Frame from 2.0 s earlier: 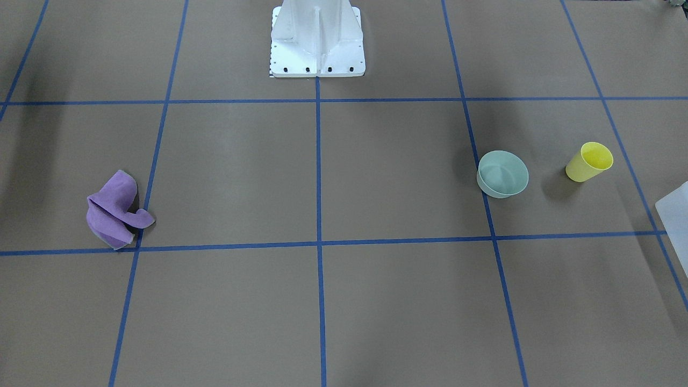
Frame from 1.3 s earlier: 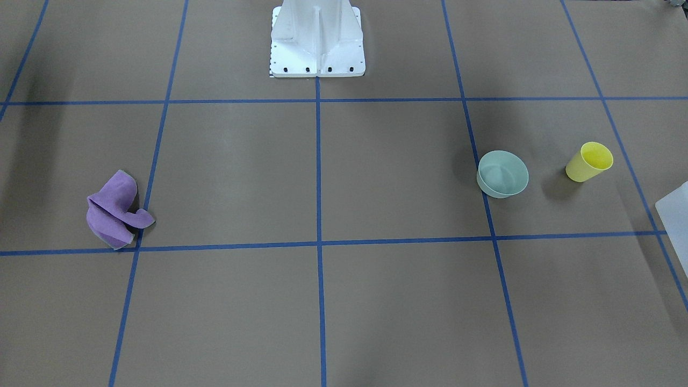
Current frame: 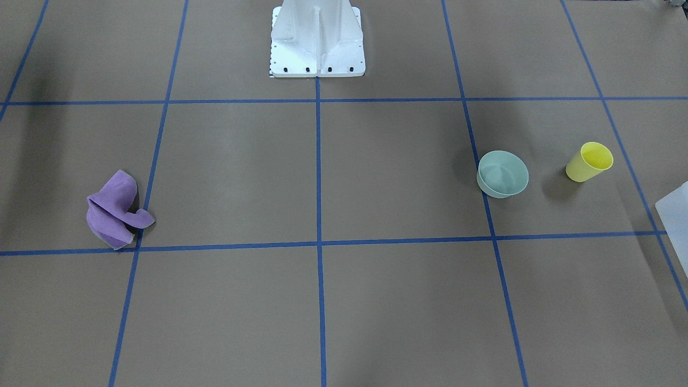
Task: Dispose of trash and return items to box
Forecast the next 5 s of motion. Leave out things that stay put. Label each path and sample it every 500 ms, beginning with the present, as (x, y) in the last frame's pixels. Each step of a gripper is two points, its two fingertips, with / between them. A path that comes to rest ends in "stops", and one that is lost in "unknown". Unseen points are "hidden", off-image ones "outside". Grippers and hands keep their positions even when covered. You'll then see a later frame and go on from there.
right gripper: outside (658, 139)/(687, 143) (647, 143)/(678, 147) (630, 150)/(662, 154) (612, 156)/(646, 161) (604, 159)/(631, 162) (604, 157)/(623, 160) (607, 154)/(618, 155) (609, 151)/(614, 152) outside outside

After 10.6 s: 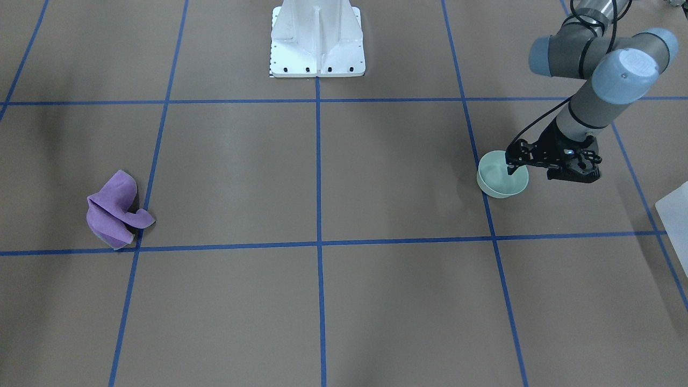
mint green bowl: (502, 174) (497, 175) (492, 175) (528, 176) (614, 179) hidden hidden hidden hidden hidden hidden
right gripper: (510, 172)/(549, 176) (510, 174)/(536, 177) (511, 175)/(523, 178) (512, 176)/(516, 178) outside outside outside outside outside outside outside

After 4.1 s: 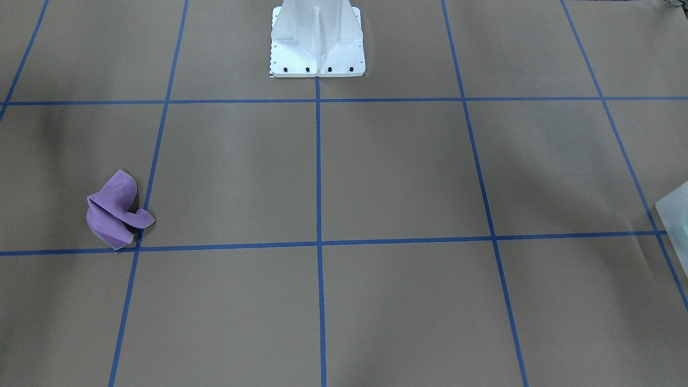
purple cloth: (116, 211) (116, 211) (116, 211) (116, 211) (116, 211) (116, 211) (116, 211) (116, 211) (116, 212) (76, 196) (26, 176)
left gripper: outside outside outside outside outside (102, 195)/(53, 197) (106, 209)/(71, 211) (102, 207)/(80, 209) (97, 205)/(89, 206) outside outside

